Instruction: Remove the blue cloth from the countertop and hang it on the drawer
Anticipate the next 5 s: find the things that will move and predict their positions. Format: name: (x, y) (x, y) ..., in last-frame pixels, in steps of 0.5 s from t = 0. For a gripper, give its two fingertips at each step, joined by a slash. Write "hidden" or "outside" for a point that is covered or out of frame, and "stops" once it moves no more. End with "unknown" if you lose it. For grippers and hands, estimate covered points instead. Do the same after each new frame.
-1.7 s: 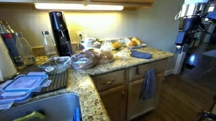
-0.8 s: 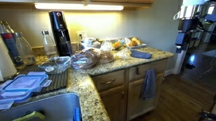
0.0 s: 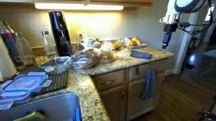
gripper: (166, 46)/(164, 48) (163, 47)/(160, 49) (162, 47)/(160, 49) (158, 45)/(156, 48) (150, 46)/(147, 48) (150, 46)/(147, 49) (147, 46)/(144, 49) (143, 49)/(140, 51) (140, 51)/(138, 54) (139, 53)/(137, 54) (138, 52)/(138, 53)

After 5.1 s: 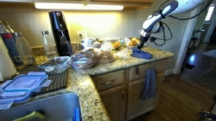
blue cloth oven mitt: (141, 54) (144, 56) (146, 57) (146, 57) (148, 61) (152, 64) (153, 65) (153, 66) (155, 71) (159, 77) (160, 81)
gripper: (139, 52)/(138, 52) (141, 52)/(141, 52) (142, 52)/(142, 53) (142, 53)/(142, 53) (143, 55)/(143, 56) (147, 58)/(146, 58) (148, 58)/(147, 58) (147, 59)/(147, 59) (150, 64)/(149, 65) (154, 72)/(154, 72) (154, 74)/(154, 75)

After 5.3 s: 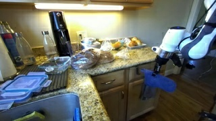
blue cloth oven mitt: (159, 81) (156, 84) (154, 85) (153, 87) (151, 87) (151, 87) (151, 87) (150, 86) (150, 87) (151, 88) (137, 88)
gripper: (153, 75)/(153, 75) (150, 78)/(150, 79) (148, 78)/(147, 79) (148, 82)/(148, 83) (146, 81)/(146, 82) (143, 80)/(143, 80) (145, 81)/(145, 82) (145, 80)/(145, 80) (146, 81)/(146, 82) (146, 80)/(146, 81) (147, 78)/(147, 83)

